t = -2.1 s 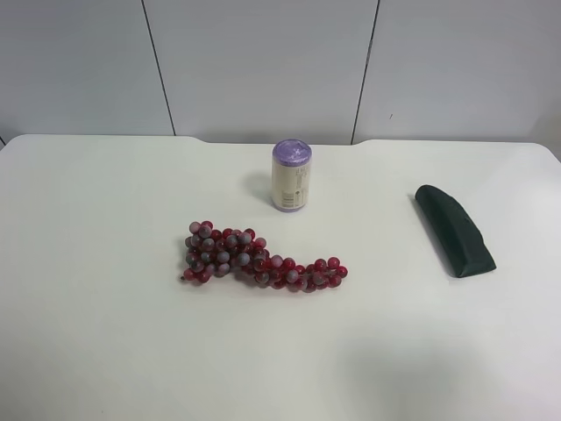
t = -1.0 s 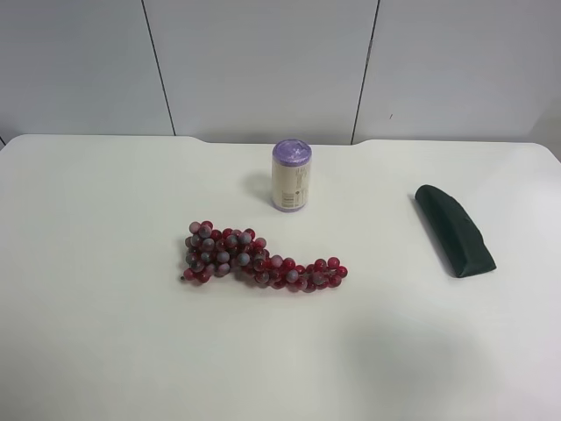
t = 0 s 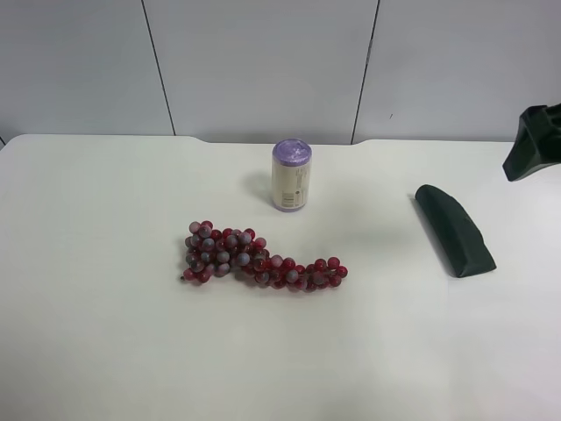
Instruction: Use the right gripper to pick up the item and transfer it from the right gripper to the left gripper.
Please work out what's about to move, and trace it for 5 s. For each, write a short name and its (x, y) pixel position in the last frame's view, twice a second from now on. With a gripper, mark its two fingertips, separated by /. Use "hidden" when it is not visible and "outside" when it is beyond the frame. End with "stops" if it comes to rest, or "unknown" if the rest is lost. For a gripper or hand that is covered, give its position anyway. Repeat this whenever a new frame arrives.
black glasses case: (456, 232) (456, 232) (456, 232) (456, 232) (456, 232) (454, 232) (455, 218) (461, 176) (452, 142) (408, 138) (353, 154)
right gripper: (509, 180)/(559, 173) (479, 193)/(547, 183) (460, 225)/(526, 214) (451, 247)/(511, 234) (442, 269)/(496, 254) (448, 268)/(491, 256) (454, 253)/(489, 244) (458, 217)/(494, 207) (451, 188)/(486, 178) (418, 187)/(451, 176) (378, 206)/(406, 192)

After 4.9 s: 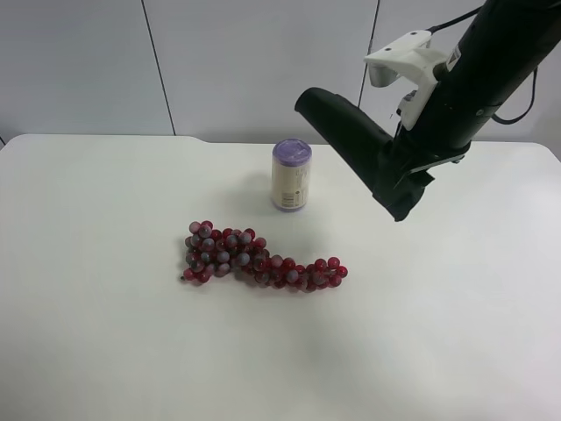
black glasses case: (360, 151) (332, 165) (303, 179) (276, 189) (254, 183) (244, 181) stops
left gripper: outside outside outside (96, 148)/(46, 208) (136, 110)/(106, 190) (172, 104)/(148, 179) (205, 119)/(178, 172) (231, 132)/(202, 167) stops
right gripper: (382, 203)/(411, 189) (363, 217)/(390, 202) (343, 231)/(369, 214) (323, 242)/(346, 223) (296, 240)/(320, 220) (283, 237)/(307, 217) (278, 234)/(302, 215) (274, 232)/(298, 213) (272, 251)/(300, 181) (343, 249)/(367, 159) (448, 283)/(475, 178)

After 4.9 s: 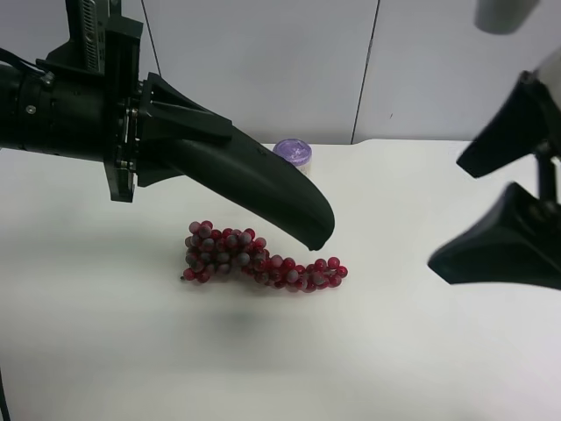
black glasses case: (242, 181) (242, 181) (242, 181) (242, 181) (242, 181) (241, 181) (189, 156) (96, 111) (74, 145) (71, 187) (69, 202)
left gripper: (231, 131)/(202, 167) (231, 131)/(202, 167) (231, 131)/(202, 167) (231, 131)/(202, 167) (231, 131)/(202, 167) (231, 131)/(202, 167) (175, 111)/(149, 146) (73, 75)/(56, 110) (54, 115)/(39, 146) (57, 154)/(42, 191) (59, 153)/(43, 210)
right gripper: (431, 266)/(459, 165) (537, 375)/(555, 245) (556, 410)/(559, 274) (556, 417)/(559, 279) outside outside outside outside outside outside outside

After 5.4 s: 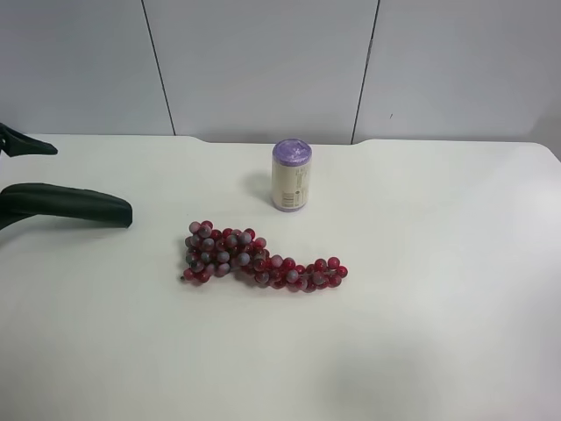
black glasses case: (67, 203) (80, 218) stops
left gripper: (57, 151)/(39, 211) (26, 132)/(0, 192) (4, 123)/(0, 182) outside outside outside outside outside outside outside outside

